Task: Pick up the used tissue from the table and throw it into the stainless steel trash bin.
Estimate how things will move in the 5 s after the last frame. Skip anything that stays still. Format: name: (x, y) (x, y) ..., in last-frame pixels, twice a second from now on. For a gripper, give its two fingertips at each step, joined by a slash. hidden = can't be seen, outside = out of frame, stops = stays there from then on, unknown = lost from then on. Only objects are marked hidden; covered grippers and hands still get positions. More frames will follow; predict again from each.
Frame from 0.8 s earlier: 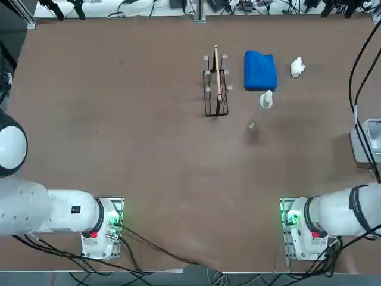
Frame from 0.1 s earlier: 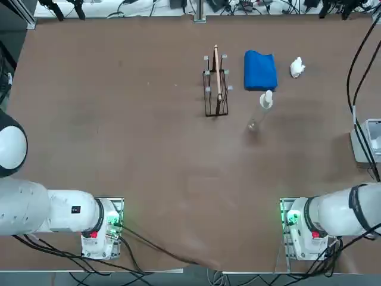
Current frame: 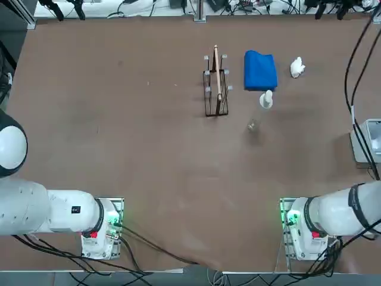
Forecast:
crumpled white tissue: (297, 67) (297, 67) (297, 67) (297, 67) (297, 68) (297, 68) (310, 65) (337, 57) (367, 71) hidden hidden
right gripper: (317, 18)/(339, 19) (301, 30)/(318, 26) (297, 43)/(312, 36) (293, 60)/(306, 54) (291, 70)/(302, 64) (291, 72)/(300, 67) (303, 69)/(313, 64) (329, 61)/(339, 56) (359, 74)/(369, 70) outside outside

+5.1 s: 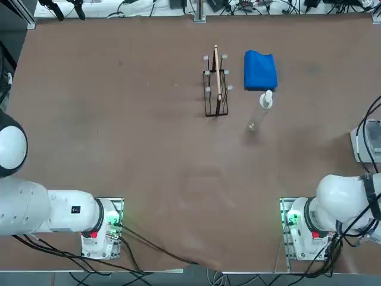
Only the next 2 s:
right gripper: outside outside outside (354, 30)/(371, 21) (338, 26)/(356, 20)

